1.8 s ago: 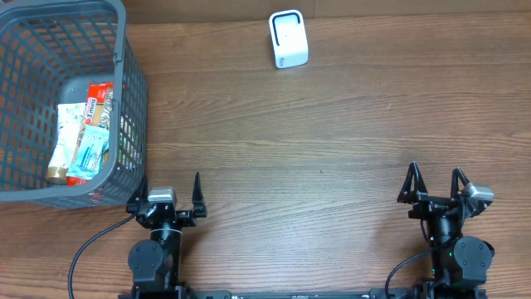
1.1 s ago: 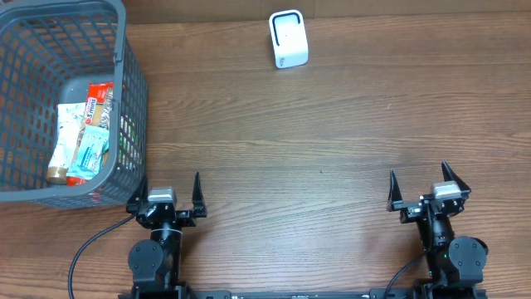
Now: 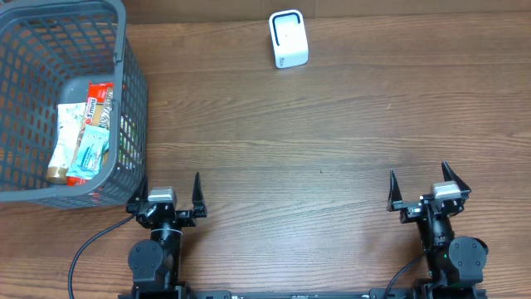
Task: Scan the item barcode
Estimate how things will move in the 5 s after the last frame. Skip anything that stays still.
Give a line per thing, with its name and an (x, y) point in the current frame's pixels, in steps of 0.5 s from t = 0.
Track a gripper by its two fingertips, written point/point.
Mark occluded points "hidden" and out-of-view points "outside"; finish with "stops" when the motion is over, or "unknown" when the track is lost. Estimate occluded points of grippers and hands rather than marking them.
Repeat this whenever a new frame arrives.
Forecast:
robot's left gripper: (149, 176)/(193, 174) (149, 176)/(193, 174) (149, 176)/(193, 174) (190, 169)/(224, 183) (183, 172)/(227, 207) (129, 171)/(189, 192) (118, 129)/(180, 146) outside/(72, 32) outside/(25, 88) (27, 145)/(75, 124) (55, 148)/(88, 136)

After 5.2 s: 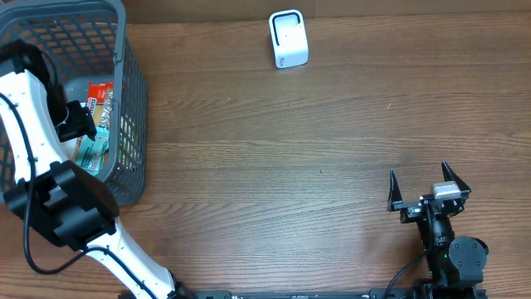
teal wipes packet: (89, 153) (91, 149) (90, 145) (82, 117) (93, 35) (202, 19) (305, 54) (333, 92) (330, 103) (324, 105) (324, 105)
robot's left gripper: (60, 150)/(94, 138) (79, 157)/(106, 148) (92, 150)/(101, 147) (84, 119)/(85, 119) (68, 0)/outside outside (313, 47)/(314, 47) (335, 80)/(338, 79) (316, 94)/(354, 86) (302, 51)/(350, 51) (45, 52)/(99, 24)

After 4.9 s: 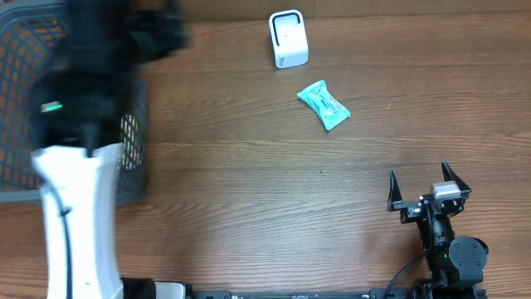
green snack packet: (125, 138) (125, 138) (125, 138) (125, 137) (122, 131) (108, 113) (105, 106) stops
robot's left gripper: (97, 31)/(153, 11) (6, 132)/(49, 97) (83, 135)/(116, 113) (114, 140)/(132, 128) (123, 131)/(123, 131) (100, 107)/(100, 107) (54, 70)/(57, 67) (63, 106)/(94, 75) (86, 111)/(108, 84) (103, 114)/(121, 91) (106, 110)/(117, 97)

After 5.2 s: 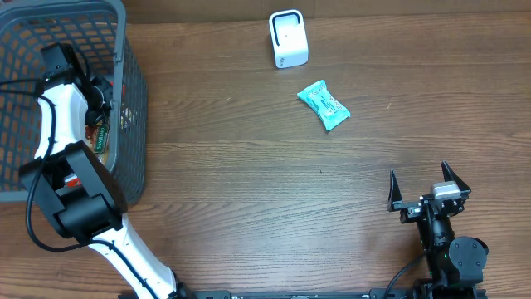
teal wipes packet: (324, 105) (324, 105) (324, 105) (324, 105) (324, 105) (334, 106) (339, 106) stops
green snack packet: (105, 105) (83, 80) (95, 55) (204, 36) (295, 83) (307, 101) (312, 105) stops
robot's left gripper: (111, 103)/(111, 102) (112, 109)/(112, 109) (32, 46)/(32, 46) (211, 33)/(211, 33) (294, 72)/(294, 72) (311, 95)/(312, 95) (311, 102)/(327, 98) (275, 67)/(301, 60) (133, 26)/(184, 9) outside/(39, 70) (45, 118)/(83, 101)

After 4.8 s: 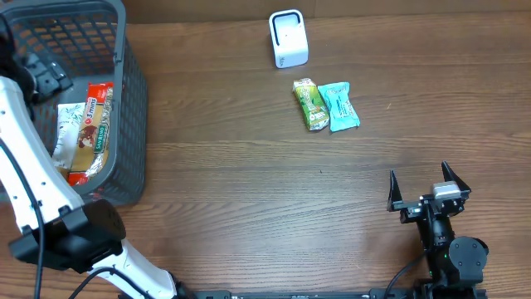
red-ended spaghetti pack: (91, 135) (92, 135) (93, 135) (82, 117) (63, 86) (44, 54) (122, 71) (224, 100) (275, 124) (285, 136) (285, 136)
robot's left gripper: (22, 111)/(63, 86) (66, 125)/(100, 114) (84, 140)/(120, 133) (92, 143)/(105, 140) (100, 132)/(102, 132) (18, 40)/(19, 39) (158, 44)/(159, 44) (250, 98)/(251, 97) (284, 126)/(284, 126) (271, 126)/(290, 119) (222, 57)/(239, 51)

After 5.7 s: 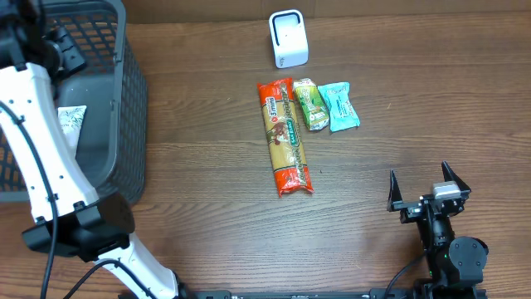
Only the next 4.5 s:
white tube with gold cap: (66, 145) (66, 145) (66, 145) (67, 144) (74, 142) (55, 100) (96, 53) (226, 90) (253, 119) (256, 128)
robot's left gripper: (46, 77)/(69, 63) (41, 141)/(72, 126) (53, 137)/(80, 128) (57, 158)/(80, 148) (83, 153)/(84, 152) (51, 109)/(52, 109) (102, 55)/(102, 55) (234, 104)/(235, 104) (255, 128)/(255, 128) (238, 131)/(274, 125)

